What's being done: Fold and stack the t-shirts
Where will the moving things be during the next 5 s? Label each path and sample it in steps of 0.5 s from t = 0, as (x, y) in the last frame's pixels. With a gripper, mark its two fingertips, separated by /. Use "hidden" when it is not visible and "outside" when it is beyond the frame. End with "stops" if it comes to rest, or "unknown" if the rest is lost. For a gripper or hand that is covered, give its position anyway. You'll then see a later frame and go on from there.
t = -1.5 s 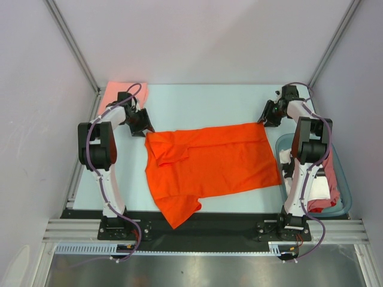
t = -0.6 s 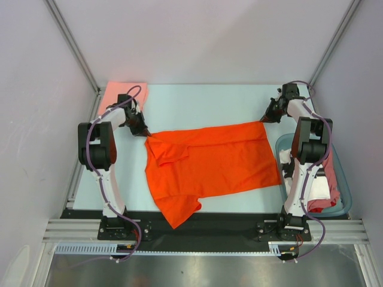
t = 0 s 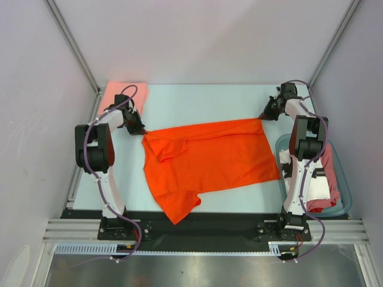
orange t-shirt: (205, 161) (202, 159) (199, 156) stops
robot's left gripper: (145, 133)/(145, 133) (133, 127)/(141, 123) (150, 121)/(153, 120) (150, 138)/(151, 138) (145, 128)/(147, 127) (142, 127)/(143, 127) (136, 132)/(137, 131) (148, 121)/(151, 119) (150, 126)/(153, 125) (150, 133)/(153, 132) (149, 133)/(153, 131)
robot's right gripper: (260, 118)/(260, 118) (251, 110)/(254, 112) (248, 112)/(249, 112) (238, 126)/(238, 126) (244, 126)/(244, 126) (244, 123)/(244, 123) (250, 127)/(250, 127) (247, 122)/(247, 122) (223, 114)/(223, 114) (235, 115)/(235, 115) (250, 110)/(250, 110)

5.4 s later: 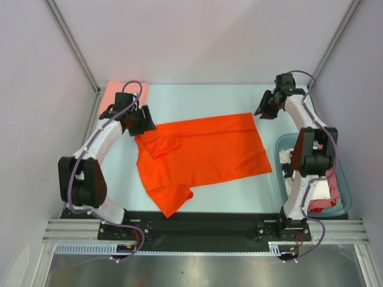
blue plastic basket of clothes: (314, 175) (314, 175) (315, 175) (319, 176) (324, 176) stops
robot's left gripper: (144, 133)/(156, 129) (156, 180)/(165, 177) (148, 202)/(156, 195) (151, 204)/(157, 198) (153, 201)/(156, 199) (151, 198)/(152, 198) (151, 197)/(151, 197) (151, 196)/(151, 196) (152, 195)/(152, 195) (152, 193)/(152, 193) (154, 183)/(154, 183)
robot's right gripper: (255, 115)/(260, 118) (254, 177)/(262, 180) (260, 170)/(269, 176) (264, 167)/(271, 173) (269, 168)/(275, 173) (270, 168)/(273, 171) (270, 169)/(274, 172) (271, 168)/(273, 170) (272, 170)/(272, 170) (269, 176)/(269, 176) (269, 173)/(269, 173)

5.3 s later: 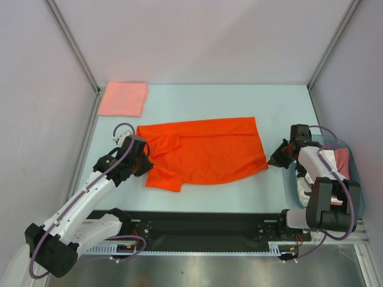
orange t-shirt: (201, 152) (200, 147) (200, 144) (200, 142) stops
robot's left gripper: (151, 166)/(151, 166) (145, 157)/(145, 157) (145, 146)/(145, 146) (146, 138)/(146, 138) (145, 131)/(145, 131) (146, 133)/(146, 133) (132, 135)/(145, 129) (130, 164)/(139, 156) (137, 164)/(144, 152) (139, 167)/(143, 158) (139, 166)/(142, 161)
robot's right gripper: (269, 163)/(269, 163) (267, 151)/(267, 151) (265, 141)/(265, 141) (262, 135)/(262, 135) (261, 134)/(261, 134) (260, 132)/(260, 132) (264, 127)/(271, 130) (254, 147)/(261, 152) (251, 146)/(258, 152) (254, 144)/(261, 151) (258, 148)/(264, 156)

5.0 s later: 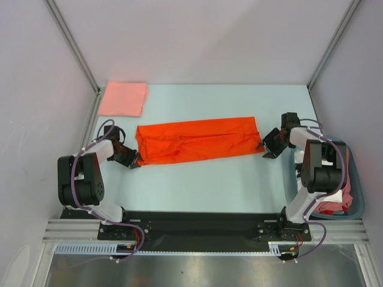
robot's left gripper: (139, 166)/(142, 161) (139, 164)/(139, 164) (136, 164)/(136, 164) (124, 168)/(132, 157) (156, 144)/(158, 142) (161, 147)/(163, 146) (167, 149)/(169, 148) (173, 151)/(174, 150) (173, 141)/(175, 140) (178, 157)/(180, 156) (177, 158)/(178, 157)
robot's right gripper: (258, 148)/(264, 156) (263, 152)/(263, 152) (263, 157)/(263, 157) (264, 161)/(270, 165) (223, 144)/(224, 145) (189, 149)/(189, 149) (185, 148)/(185, 148) (183, 144)/(183, 144) (188, 142)/(188, 142) (219, 142)/(219, 142) (233, 143)/(233, 143)

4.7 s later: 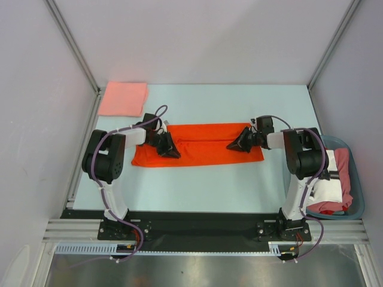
orange t-shirt: (197, 145) (197, 145) (197, 145) (197, 145) (197, 145) (197, 145) (197, 147) (196, 150) (195, 154) stops
robot's left gripper: (178, 157)/(180, 156) (172, 162)/(176, 160) (149, 158)/(157, 154) (134, 173)/(142, 164) (136, 173)/(144, 164) (137, 171)/(144, 163) (140, 167)/(142, 165) (138, 166)/(140, 164) (118, 163)/(128, 152) (127, 172)/(136, 159) (130, 169)/(138, 156)
robot's right gripper: (227, 147)/(227, 147) (239, 141)/(241, 142) (253, 142)/(258, 144) (257, 145)/(264, 147) (261, 157)/(268, 160) (260, 158)/(265, 161) (262, 160)/(262, 160) (254, 177)/(254, 177) (254, 167)/(261, 170) (207, 116)/(213, 115) (179, 125)/(185, 122)

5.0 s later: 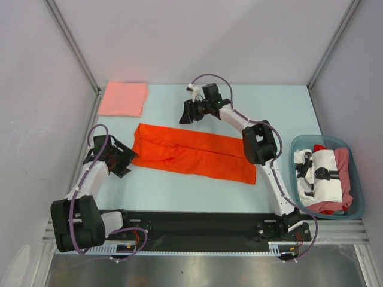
orange t-shirt: (195, 154) (195, 154) (195, 153) (207, 142) (222, 133) (229, 133) (229, 133) (229, 133) (226, 135) (215, 146) (214, 149)
robot's left gripper: (130, 169)/(138, 156) (129, 171)/(137, 158) (128, 171)/(136, 158) (133, 167)/(142, 154) (160, 151)/(170, 141) (208, 163)/(217, 159) (222, 178)/(229, 171) (228, 174)/(233, 169) (222, 172)/(222, 172) (191, 189)/(192, 188) (180, 197)/(188, 194)
robot's right gripper: (180, 123)/(186, 120) (174, 133)/(179, 129) (178, 131)/(178, 131) (199, 117)/(199, 117) (231, 106)/(231, 106) (240, 109)/(251, 111) (255, 118)/(268, 121) (255, 124)/(268, 127) (245, 131)/(259, 132) (235, 165)/(247, 165) (239, 184)/(247, 187)

